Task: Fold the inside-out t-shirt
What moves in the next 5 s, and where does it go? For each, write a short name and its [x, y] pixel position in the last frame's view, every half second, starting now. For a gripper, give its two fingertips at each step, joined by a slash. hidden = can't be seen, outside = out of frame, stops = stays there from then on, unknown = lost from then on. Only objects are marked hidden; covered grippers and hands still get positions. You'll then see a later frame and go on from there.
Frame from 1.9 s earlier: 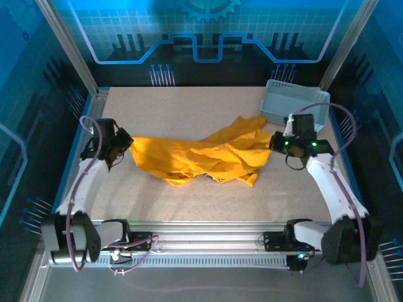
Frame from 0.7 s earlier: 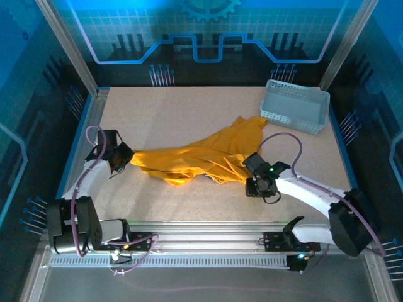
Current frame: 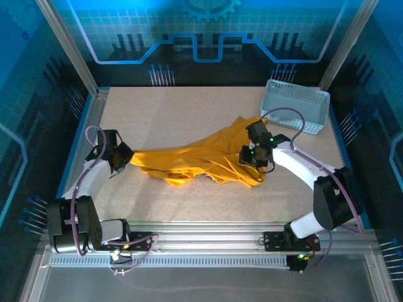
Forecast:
robot's right gripper: [242, 160]/[249, 162] [241, 162]/[247, 164] [242, 156]/[243, 157] [252, 143]/[252, 143] [245, 133]/[245, 133] [242, 130]/[247, 131] [243, 132]/[243, 132] [242, 116]/[242, 116] [248, 129]/[258, 131] [246, 137]/[256, 145] [255, 123]/[256, 123]

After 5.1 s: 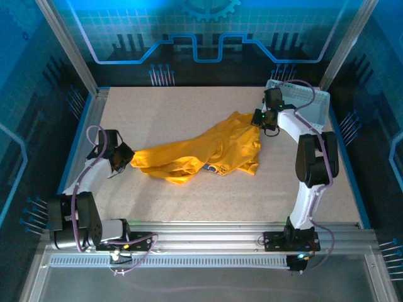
yellow t-shirt: [208, 149] [208, 150] [209, 150] [209, 150] [215, 135] [228, 112] [238, 98] [242, 90] [246, 111] [214, 102] [207, 87]
robot's left gripper: [128, 156]/[128, 156] [128, 156]/[128, 156] [128, 156]/[128, 156] [128, 156]/[128, 156] [127, 148]/[127, 148] [98, 88]/[98, 88] [125, 109]/[126, 109] [95, 73]/[95, 73] [128, 86]/[129, 86] [99, 44]/[99, 44] [78, 6]/[78, 6]
robot's right gripper: [256, 123]/[257, 123] [263, 141]/[264, 141] [267, 142]/[274, 148] [259, 145]/[262, 147] [279, 110]/[279, 110] [356, 50]/[357, 50] [301, 69]/[301, 69] [374, 34]/[374, 35] [344, 42]/[345, 42] [322, 27]/[323, 27] outside

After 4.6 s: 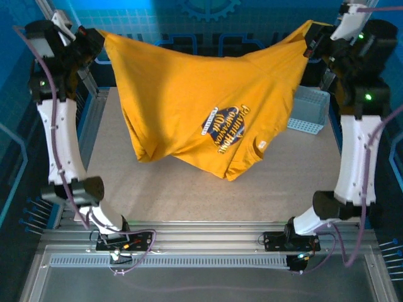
yellow t-shirt: [205, 99] [207, 84] [211, 108] [209, 144] [208, 149] [208, 149] [203, 147] [196, 145] stops
robot's left gripper: [100, 35]/[100, 35] [74, 5]/[74, 5] [133, 114]/[133, 114] [141, 179]/[146, 172] [144, 158]/[154, 148] [158, 174]/[169, 165] [150, 166]/[160, 154] [138, 158]/[147, 146] [161, 157]/[176, 151] [200, 203]/[215, 211] [209, 206]/[224, 215]
robot's right gripper: [311, 25]/[311, 25] outside [279, 114]/[279, 114] [276, 176]/[287, 185] [258, 160]/[273, 165] [258, 175]/[267, 176] [257, 184]/[257, 184] [232, 207]/[240, 205] [250, 206]/[260, 206] [248, 207]/[258, 209] [247, 207]/[257, 209]

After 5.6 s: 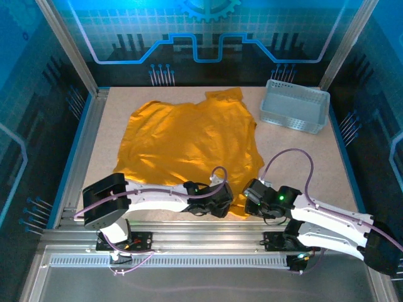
robot's left gripper: [212, 203]/[224, 208] [208, 206]/[210, 207] [202, 206]/[211, 210] [215, 206]/[223, 210] [216, 205]/[217, 205] [211, 205]/[211, 206] [195, 207]/[197, 207] [182, 201]/[193, 204] [182, 181]/[193, 181] [177, 182]/[189, 181] [170, 161]/[183, 158]
robot's right gripper: [249, 207]/[258, 209] [252, 215]/[255, 215] [253, 216]/[258, 216] [251, 214]/[258, 215] [250, 213]/[257, 214] [251, 214]/[254, 215] [241, 224]/[243, 224] [235, 209]/[244, 208] [233, 199]/[242, 200] [250, 191]/[259, 193] [228, 168]/[238, 170]

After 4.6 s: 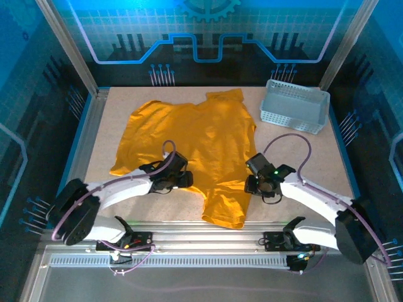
yellow t-shirt: [195, 149] [198, 154] [201, 158] [205, 163] [205, 163] [205, 163] [204, 164] [201, 167] [201, 170] stops
robot's left gripper: [175, 180]/[188, 179] [170, 167]/[183, 164] [188, 188]/[203, 186] [154, 121]/[169, 114] [144, 120]/[158, 116] [146, 123]/[158, 121] [145, 125]/[147, 125] [125, 121]/[126, 121] [132, 138]/[133, 137] [133, 140]/[134, 139] [132, 142]/[134, 140]
robot's right gripper: [249, 188]/[259, 190] [226, 170]/[236, 172] [256, 168]/[265, 173] [234, 129]/[244, 131] [221, 110]/[231, 110] [219, 110]/[231, 110] [224, 114]/[233, 114] [236, 131]/[239, 132] [231, 114]/[239, 114] [238, 113]/[245, 113] [238, 113]/[244, 114]

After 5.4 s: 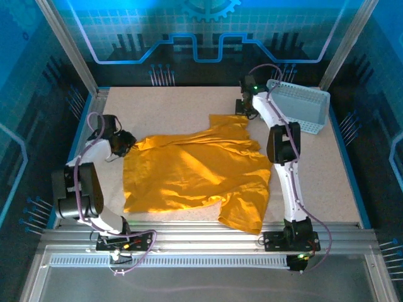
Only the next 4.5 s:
yellow t-shirt: [201, 173] [203, 174] [205, 176] [206, 177] [207, 177] [207, 177] [208, 177] [209, 174] [209, 167] [209, 159]
robot's left gripper: [132, 144]/[133, 142] [136, 167]/[139, 163] [142, 166]/[154, 159] [138, 170]/[153, 165] [124, 166]/[133, 162] [138, 168]/[146, 164] [139, 169]/[142, 168] [137, 140]/[137, 140] [132, 104]/[132, 104] [139, 113]/[139, 113]
robot's right gripper: [243, 113]/[243, 113] [266, 114]/[267, 114] [269, 133]/[270, 133] [272, 131]/[272, 131] [276, 131]/[276, 131] [276, 131]/[276, 132] [275, 132]/[276, 132] [280, 113]/[280, 113] [279, 87]/[280, 87] [277, 83]/[277, 83]

